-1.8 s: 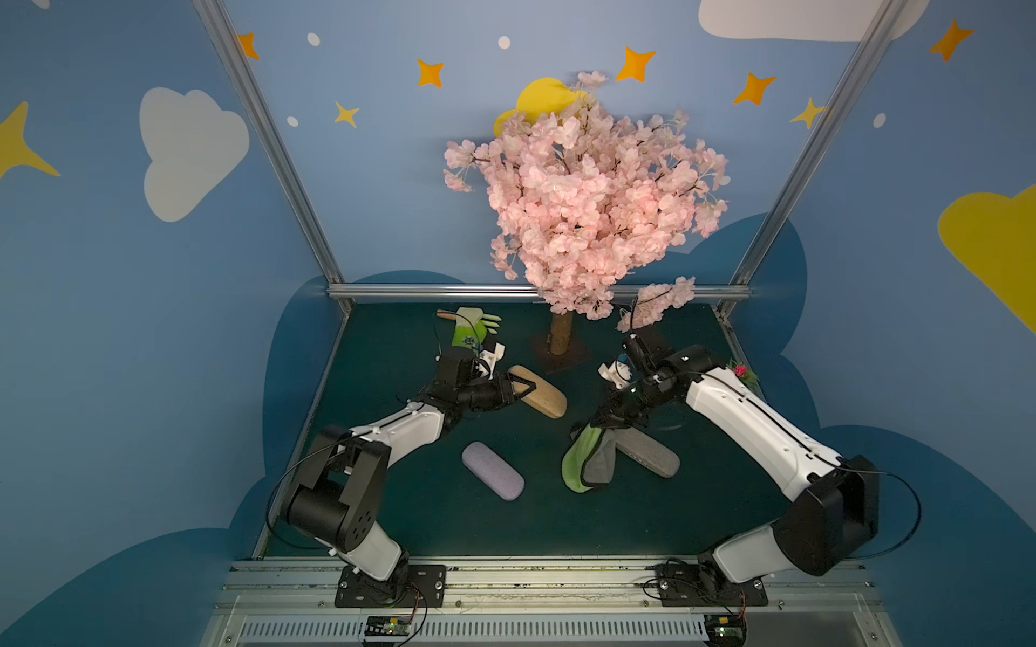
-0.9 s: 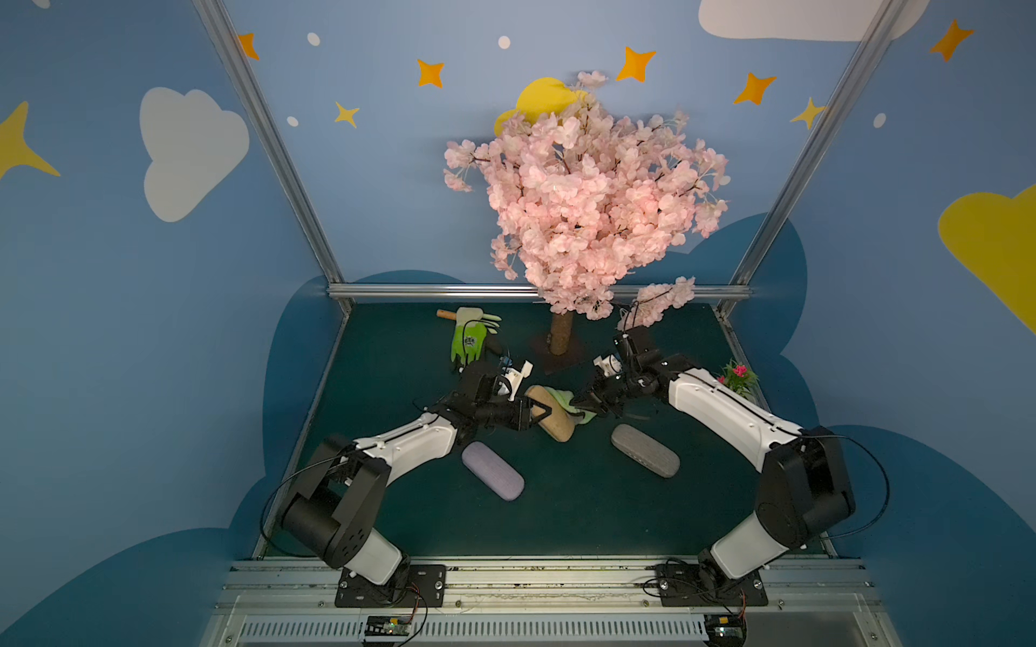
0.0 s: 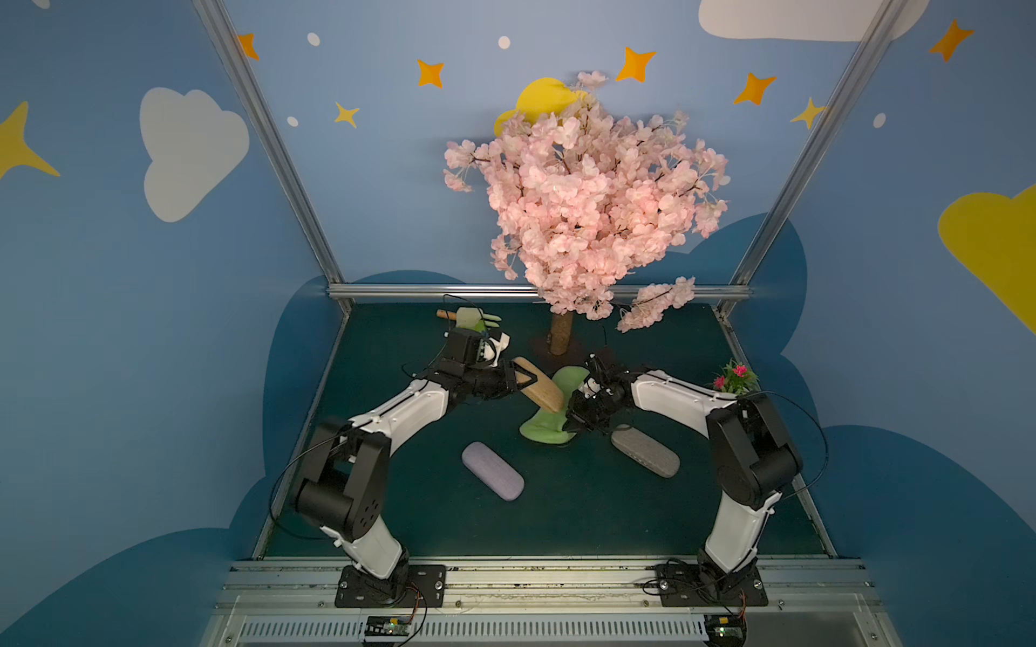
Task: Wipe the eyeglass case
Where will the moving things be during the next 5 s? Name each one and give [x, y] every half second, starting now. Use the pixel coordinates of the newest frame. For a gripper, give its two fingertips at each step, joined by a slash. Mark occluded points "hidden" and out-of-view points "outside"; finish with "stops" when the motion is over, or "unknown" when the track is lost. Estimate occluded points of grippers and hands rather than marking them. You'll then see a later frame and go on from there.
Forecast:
tan eyeglass case: [539, 385] [547, 399] [546, 394] [544, 390] [540, 385] [536, 386] [532, 391] [534, 393] [537, 393] [537, 395] [569, 389]
left gripper: [537, 378]/[529, 388] [545, 388]/[536, 398] [544, 382]/[534, 392] [542, 376]/[531, 387] [538, 371]/[526, 383] [533, 371]/[521, 385] [527, 376]/[516, 390] [533, 380]/[518, 393] [541, 378]/[523, 398] [541, 377]/[520, 401] [522, 344]/[514, 371]
right gripper: [563, 425]/[568, 429] [565, 433]/[571, 439] [565, 435]/[572, 444] [566, 431]/[570, 444] [570, 417]/[563, 439] [571, 406]/[559, 432] [570, 398]/[557, 425] [559, 391]/[547, 417] [550, 387]/[541, 409] [550, 388]/[542, 409] [576, 389]/[572, 404]

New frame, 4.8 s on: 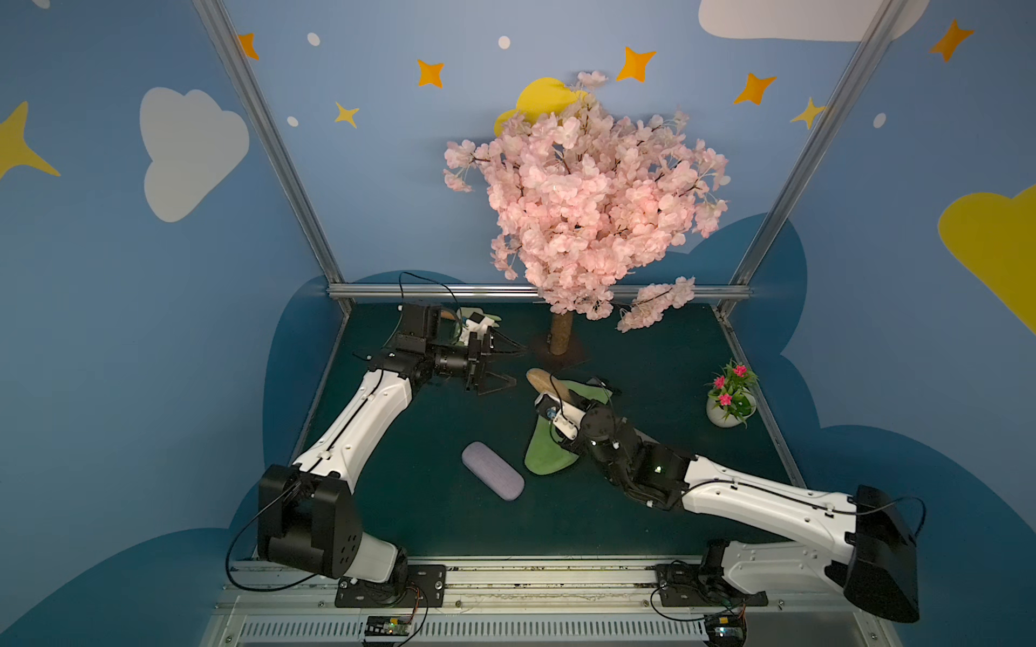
tan eyeglass case: [555, 393] [589, 382] [580, 383] [575, 385] [516, 375] [482, 369] [480, 375] [492, 385] [494, 384] [501, 385] [521, 386]
green cloth: [562, 424] [562, 424] [562, 424] [562, 424] [562, 424] [560, 425] [558, 426] [550, 404] [494, 389] [502, 386] [549, 391]
left gripper: [521, 348]/[516, 382] [523, 338]/[512, 354] [557, 372]/[547, 382] [557, 371]/[546, 382] [500, 365]/[490, 378] [471, 363]/[462, 376] [469, 368]/[460, 381] [480, 378]/[471, 390] [485, 377]/[479, 390] [491, 376]/[484, 389] [511, 377]/[502, 389]
right gripper: [568, 390]/[557, 408] [588, 388]/[596, 400] [581, 385]/[589, 395] [578, 386]/[587, 396] [587, 380]/[599, 392] [565, 419]/[587, 419] [565, 430]/[572, 429] [559, 410]/[563, 412] [510, 385]/[513, 391] [519, 377]/[522, 383] [560, 381]/[562, 388]

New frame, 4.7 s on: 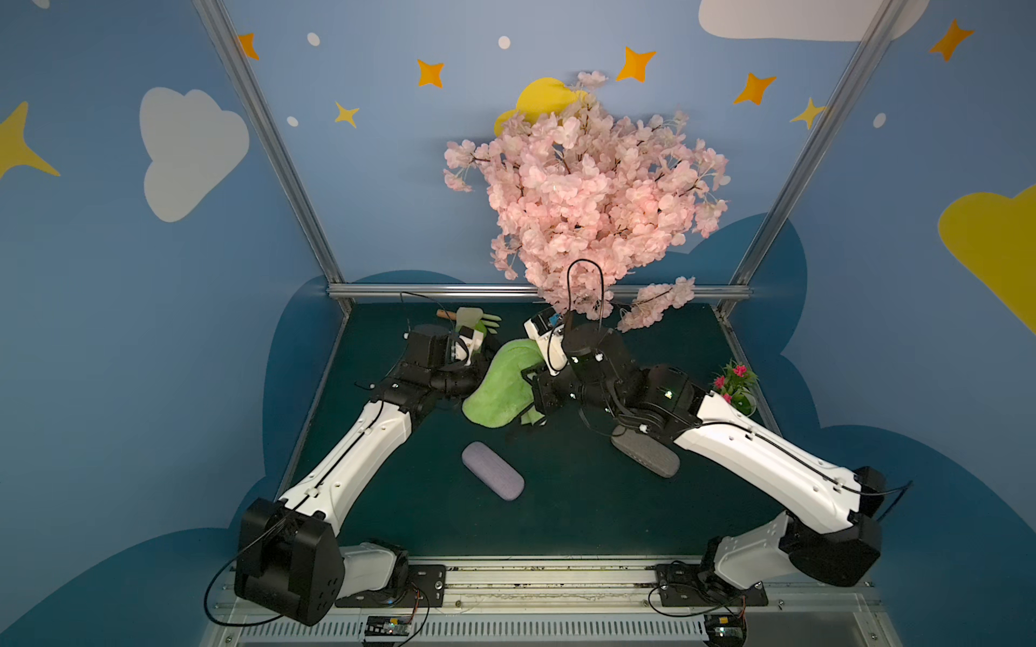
tan eyeglass case: [503, 385] [533, 387] [542, 400] [529, 387] [531, 384] [532, 382] [533, 379] [533, 378] [533, 378] [536, 378] [541, 378]
green cloth: [505, 385] [578, 395] [521, 382] [570, 390] [557, 387] [545, 385] [532, 379] [518, 384] [524, 398] [544, 398] [567, 397]
left gripper: [494, 375]/[486, 388] [523, 378]/[513, 390] [524, 396]/[518, 408] [521, 393]/[512, 401] [521, 386]/[512, 396] [520, 378]/[513, 390] [518, 373]/[511, 385] [518, 370]/[510, 383] [523, 370]/[513, 383] stops
right gripper: [523, 374]/[526, 380] [584, 387]/[586, 393] [526, 372]/[529, 377] [573, 383]/[576, 388] [558, 379]/[561, 384] [543, 375]/[546, 381] [532, 372]/[535, 378] [523, 387]/[527, 392] [530, 398]/[534, 404] [549, 395]/[553, 401] [567, 392]/[571, 398]

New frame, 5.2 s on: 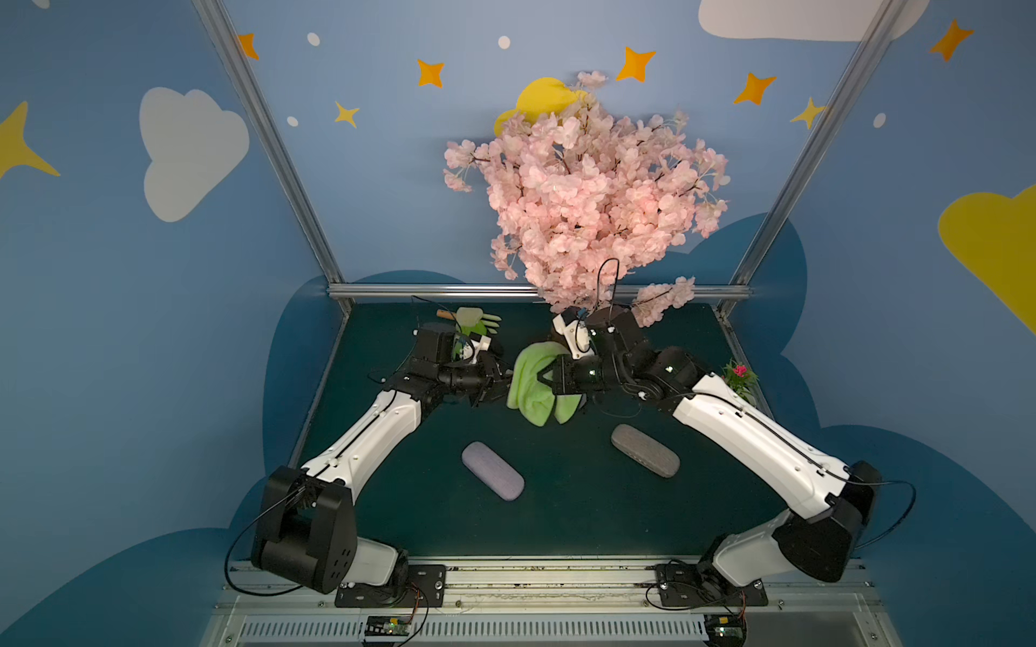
tan eyeglass case: [541, 383] [545, 394] [540, 399] [535, 404] [531, 416] [524, 424] [523, 414] [520, 394] [517, 383] [494, 380] [455, 377]
green cloth: [542, 383] [566, 386] [570, 396] [573, 407] [540, 384] [539, 390] [531, 384] [528, 390] [516, 381] [528, 377] [562, 387]
left gripper: [523, 377]/[515, 388] [530, 386]/[521, 397] [531, 387]/[522, 399] [531, 388]/[523, 401] [529, 399]/[522, 410] [531, 401]/[522, 413] [523, 388]/[516, 401] [514, 365]/[507, 380] [505, 356]/[499, 371] [479, 357]/[473, 373] [441, 356]/[437, 373]
right gripper: [537, 375]/[541, 380] [578, 372]/[582, 377] [578, 385]/[581, 390] [575, 399]/[578, 403] [536, 378]/[539, 383] [546, 379]/[549, 385] [532, 375]/[535, 380] [535, 383]/[538, 388] [517, 376]/[521, 381] [521, 372]/[525, 376] [559, 379]/[563, 384]

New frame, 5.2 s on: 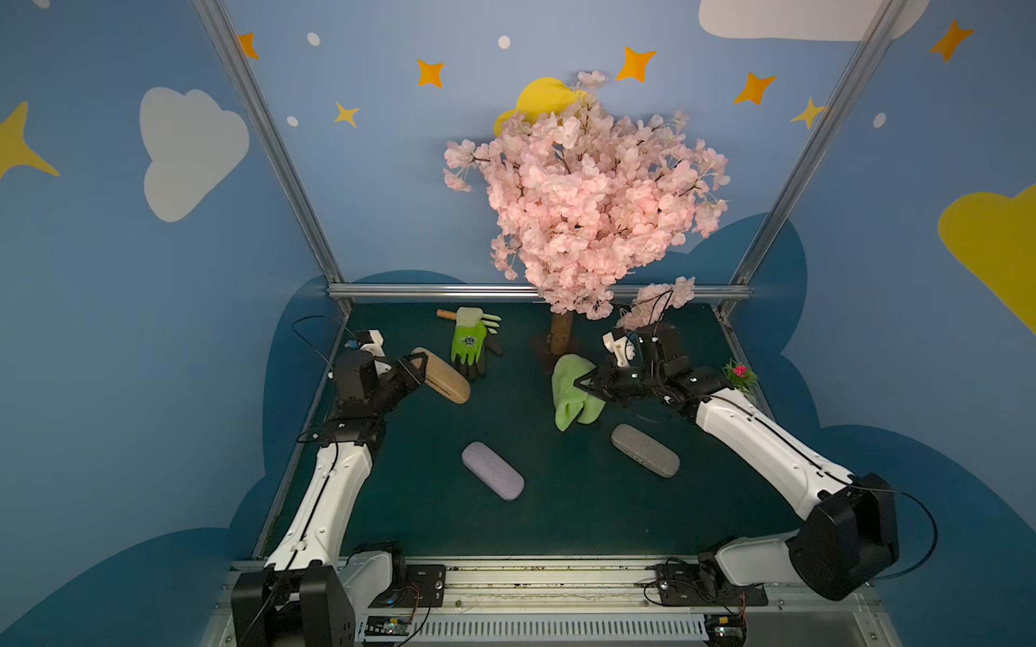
tan eyeglass case: [439, 375] [413, 396] stops
green cloth: [576, 391] [565, 404] [554, 409] [563, 414] [558, 434] [555, 446] [553, 446] [550, 451] [546, 448] [542, 446] [559, 432]
left gripper: [426, 356]/[422, 374] [397, 380]/[395, 395] [408, 390]/[400, 403] [405, 391]/[390, 408] [448, 404]/[443, 424] [482, 428]/[465, 448] [498, 456]/[446, 473] [499, 439]/[447, 457] [494, 442]/[447, 461] [497, 467]/[455, 487] [523, 463]/[476, 485]
right gripper: [575, 382]/[578, 387] [565, 391]/[568, 396] [554, 396]/[557, 401] [557, 400]/[560, 404] [559, 421]/[563, 424] [558, 433]/[564, 435] [553, 434]/[560, 436] [544, 439]/[551, 440] [537, 442]/[544, 442] [550, 438]/[557, 438] [567, 424]/[573, 424]

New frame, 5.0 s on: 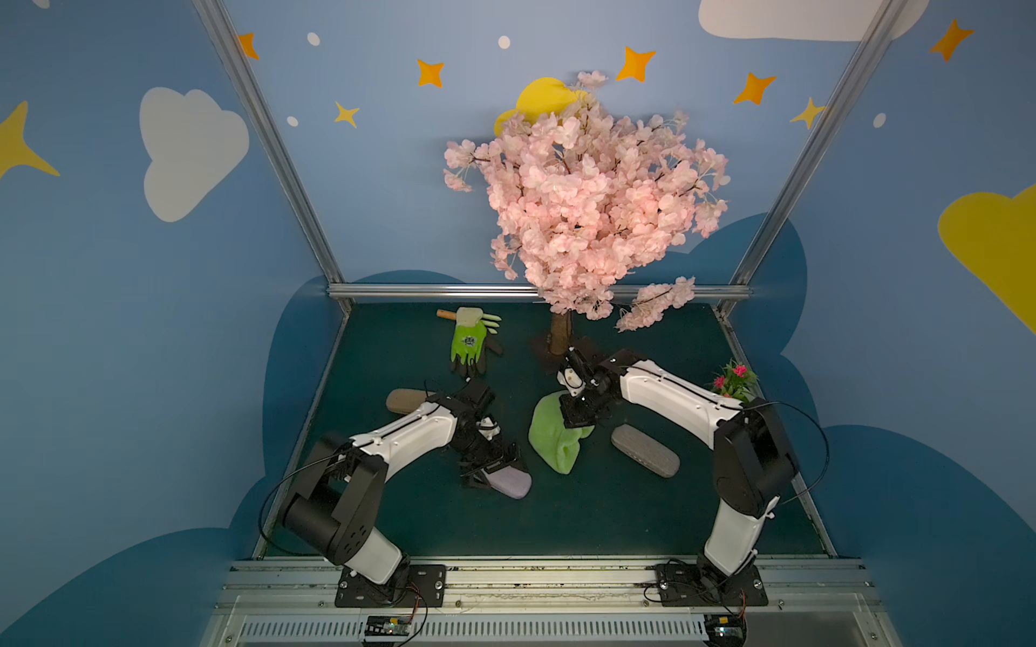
lavender eyeglass case: [499, 476] [494, 471] [503, 467] [502, 472] [502, 472] [502, 472] [507, 471] [517, 468] stops
left gripper: [523, 463]/[476, 485] [509, 456]/[463, 474] [527, 427]/[484, 442] [503, 442]/[455, 453] [502, 449]/[454, 464] [507, 459]/[462, 475] [508, 453]/[471, 474] [516, 444]/[490, 466] [524, 432]/[502, 458] [528, 450]/[497, 472] [533, 433]/[513, 453]
right gripper: [567, 424]/[573, 424] [569, 426]/[575, 426] [572, 427]/[579, 427] [575, 428]/[582, 428] [571, 431]/[577, 431] [568, 433]/[574, 433] [565, 435]/[571, 435] [564, 436]/[570, 436] [559, 438]/[565, 438] stops

